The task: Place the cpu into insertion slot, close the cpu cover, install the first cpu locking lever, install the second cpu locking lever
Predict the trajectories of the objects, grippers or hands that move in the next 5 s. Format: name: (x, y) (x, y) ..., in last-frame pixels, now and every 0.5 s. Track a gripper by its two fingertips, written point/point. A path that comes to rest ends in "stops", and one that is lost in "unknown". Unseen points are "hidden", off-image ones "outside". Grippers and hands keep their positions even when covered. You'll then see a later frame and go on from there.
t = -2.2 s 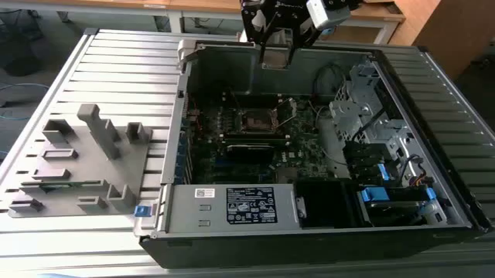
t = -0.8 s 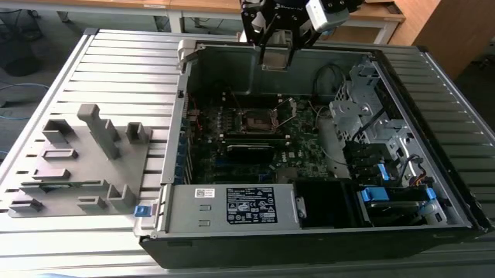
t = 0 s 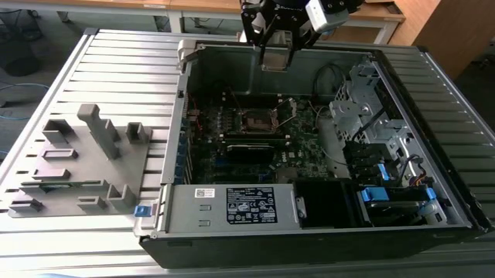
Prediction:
square silver cpu: (275, 61) (275, 62) (275, 63) (275, 64) (275, 65) (274, 66) (274, 69) (273, 72) stops
gripper: (286, 64)/(263, 63) (286, 65)/(263, 64) (286, 65)/(263, 64) (285, 67)/(263, 66) (285, 67)/(263, 66) (285, 69)/(262, 68) (284, 72)/(262, 71) (284, 76)/(262, 75) stops

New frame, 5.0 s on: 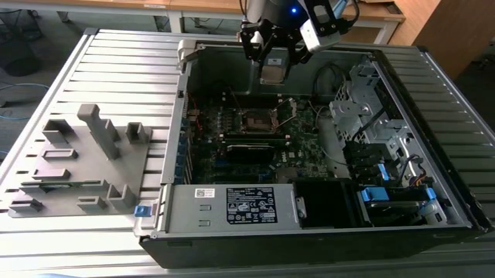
square silver cpu: (272, 75) (272, 75) (272, 76) (271, 78) (271, 78) (271, 79) (271, 80) (269, 83) (267, 86) (265, 90) (263, 93)
gripper: (284, 77)/(262, 76) (284, 77)/(262, 76) (283, 77)/(262, 77) (283, 80)/(261, 79) (283, 80)/(261, 79) (283, 81)/(261, 80) (283, 81)/(261, 81) (281, 84)/(260, 84) (279, 87)/(258, 87) (276, 90)/(255, 90) (274, 93)/(254, 93)

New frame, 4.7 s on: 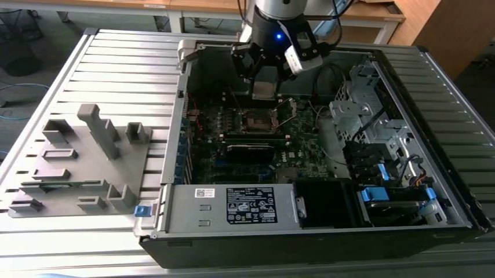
square silver cpu: (264, 91) (262, 94) (262, 97) (262, 99) stops

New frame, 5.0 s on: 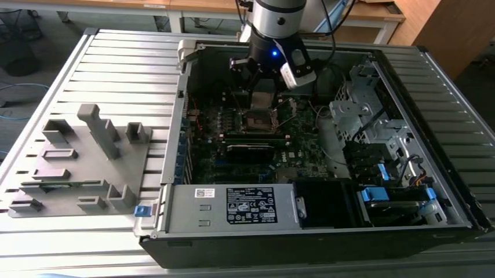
gripper: (273, 101)/(253, 101) (273, 102)/(253, 101) (273, 103)/(253, 103) (273, 105)/(253, 105) (272, 107)/(253, 107) (272, 108)/(253, 108) (273, 109)/(253, 108) (273, 110)/(254, 108) stops

